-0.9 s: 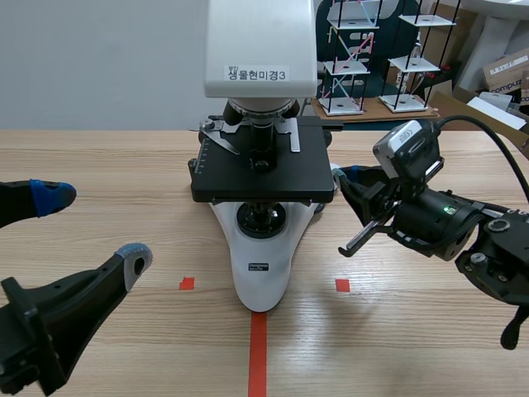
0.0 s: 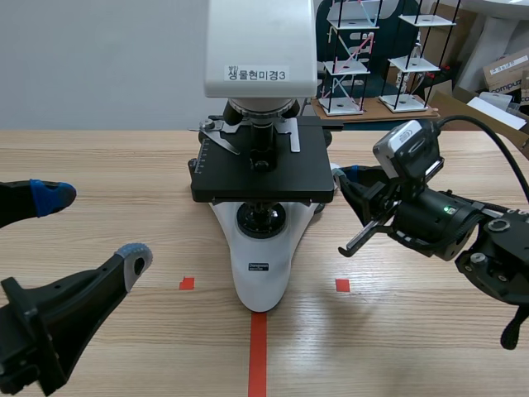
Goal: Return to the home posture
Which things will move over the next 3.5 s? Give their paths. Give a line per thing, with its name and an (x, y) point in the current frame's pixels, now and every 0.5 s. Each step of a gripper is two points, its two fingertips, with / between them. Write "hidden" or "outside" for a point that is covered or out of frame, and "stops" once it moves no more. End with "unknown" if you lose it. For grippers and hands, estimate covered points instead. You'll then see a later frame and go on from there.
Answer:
robot's right gripper: (349, 173)/(349, 173) (346, 183)/(347, 183) (370, 214)/(426, 174) (379, 249)/(466, 183) stops

